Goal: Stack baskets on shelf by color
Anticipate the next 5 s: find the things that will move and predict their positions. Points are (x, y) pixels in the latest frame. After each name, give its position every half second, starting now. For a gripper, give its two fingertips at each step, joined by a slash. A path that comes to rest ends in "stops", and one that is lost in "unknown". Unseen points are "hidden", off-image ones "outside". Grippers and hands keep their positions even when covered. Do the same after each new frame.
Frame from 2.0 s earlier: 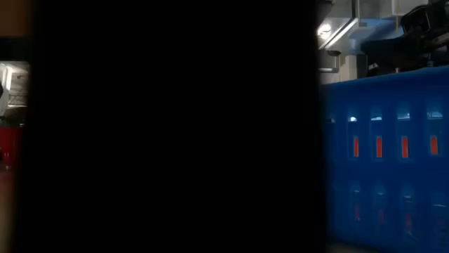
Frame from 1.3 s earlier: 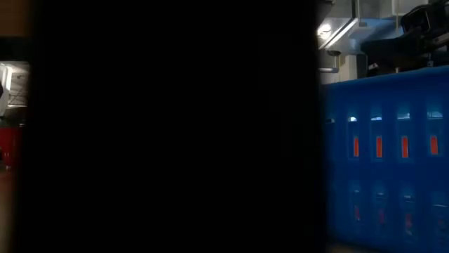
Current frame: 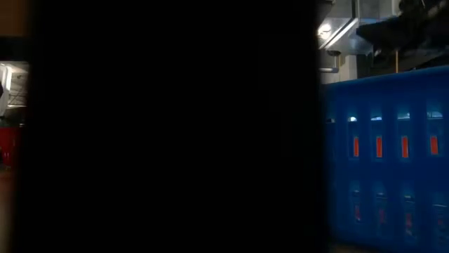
red plastic basket: hidden hidden hidden hidden hidden hidden hidden hidden (321, 96) (297, 61) (290, 51)
right gripper: (356, 30)/(357, 33) (339, 38)/(342, 40) (318, 58)/(322, 60) (307, 86)/(307, 87) (299, 108)/(293, 110) (294, 127)/(281, 128) (294, 136)/(285, 137) (296, 127)/(291, 128) (301, 87)/(297, 88) (283, 44)/(280, 47) (276, 35)/(273, 37)

